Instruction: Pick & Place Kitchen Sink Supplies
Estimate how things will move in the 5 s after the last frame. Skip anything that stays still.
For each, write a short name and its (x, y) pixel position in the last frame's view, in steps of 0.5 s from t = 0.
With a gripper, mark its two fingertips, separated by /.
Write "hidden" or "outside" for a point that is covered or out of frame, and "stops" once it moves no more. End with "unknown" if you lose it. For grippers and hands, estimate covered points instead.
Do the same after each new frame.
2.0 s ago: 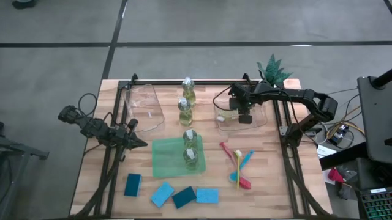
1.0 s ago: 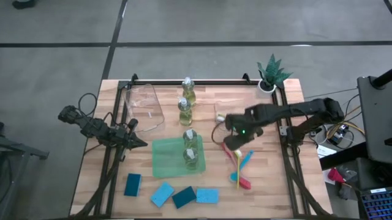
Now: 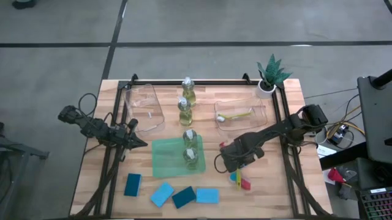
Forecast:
yellow brush: (238, 169) (236, 167) (238, 167) (238, 168) (239, 170) (241, 164) (245, 147) (242, 130) (239, 117) (238, 119) (237, 120)
robot's right gripper: (241, 167)/(245, 166) (236, 168)/(239, 166) (235, 169)/(241, 167) (239, 171)/(245, 168) (241, 169)/(241, 169) (241, 171)/(242, 171) (243, 146)/(243, 145) (240, 121)/(240, 121) (239, 117)/(239, 117) (238, 122)/(238, 121) (236, 122)/(236, 121)

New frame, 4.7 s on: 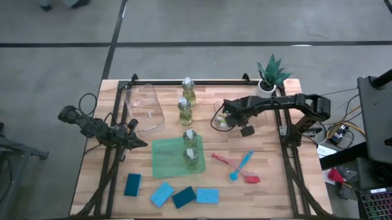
pink dish brush: (236, 169) (236, 169) (236, 169) (236, 169) (236, 169) (236, 169) (237, 168) (237, 168) (237, 167) (237, 167) (237, 140)
robot's right gripper: (237, 122)/(237, 122) (237, 123)/(236, 121) (234, 116)/(234, 111) (227, 125)/(228, 122) (227, 153)/(229, 149) (228, 163)/(231, 156) (229, 165)/(232, 158) (228, 165)/(231, 160) (228, 164)/(229, 162) (228, 163)/(229, 161) (227, 146)/(227, 144)

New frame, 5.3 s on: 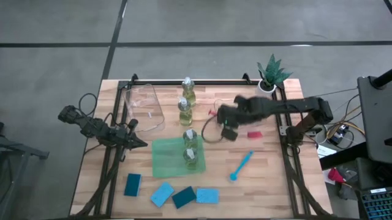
pink dish brush: (236, 124) (242, 108) (242, 108) (240, 110) (241, 114) (240, 116) stops
robot's right gripper: (228, 121)/(229, 118) (234, 99)/(235, 97) (234, 105)/(235, 103) (232, 106)/(232, 104) (233, 112)/(233, 110) (231, 113)/(233, 108) (226, 113)/(227, 106) (229, 139)/(228, 132) (239, 163)/(236, 157) (240, 169)/(238, 163) (240, 170)/(238, 165)

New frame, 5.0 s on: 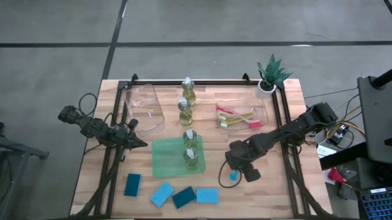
blue dish brush: (241, 167) (241, 167) (241, 167) (242, 166) (241, 166) (239, 165) (237, 160) (235, 145) (234, 129) (240, 116) (244, 112)
robot's right gripper: (240, 170)/(238, 165) (244, 174)/(240, 169) (243, 175)/(239, 168) (243, 172)/(239, 166) (241, 171)/(239, 169) (240, 171)/(239, 169) (236, 168)/(235, 166) (231, 159)/(231, 157) (228, 137)/(228, 135) (240, 115)/(240, 113) (242, 114)/(242, 113)

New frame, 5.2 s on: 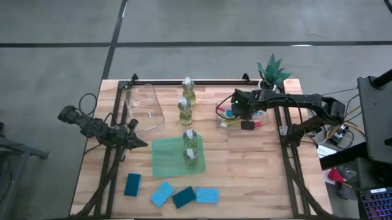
blue dish brush: (244, 114) (244, 116) (243, 119) (242, 121) stops
robot's right gripper: (240, 116)/(240, 114) (241, 118)/(241, 115) (235, 112)/(236, 105) (226, 113)/(230, 109) (224, 127)/(227, 124) (228, 135)/(230, 131) (227, 135)/(229, 131) (229, 140)/(230, 136) (226, 145)/(226, 143) (221, 165)/(221, 165) (224, 171)/(224, 171)

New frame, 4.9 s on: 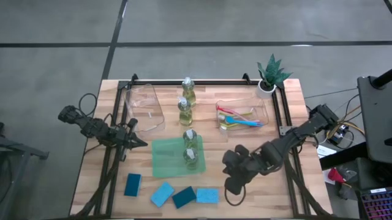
robot's left gripper: (147, 145)/(147, 145) (147, 144)/(147, 144) (141, 124)/(141, 124) (143, 125)/(142, 126) (142, 127)/(136, 130) (140, 150)/(138, 156) (132, 168)/(130, 174) (134, 173)/(132, 179) (137, 175)/(136, 181) (137, 175)/(136, 178) (135, 177)/(135, 177)
robot's right gripper: (224, 172)/(224, 172) (224, 170)/(224, 170) (225, 170)/(225, 170) (224, 167)/(224, 167) (224, 164)/(224, 164) (226, 162)/(226, 162) (228, 161)/(228, 161) (231, 159)/(231, 159) (234, 158)/(234, 158) stops

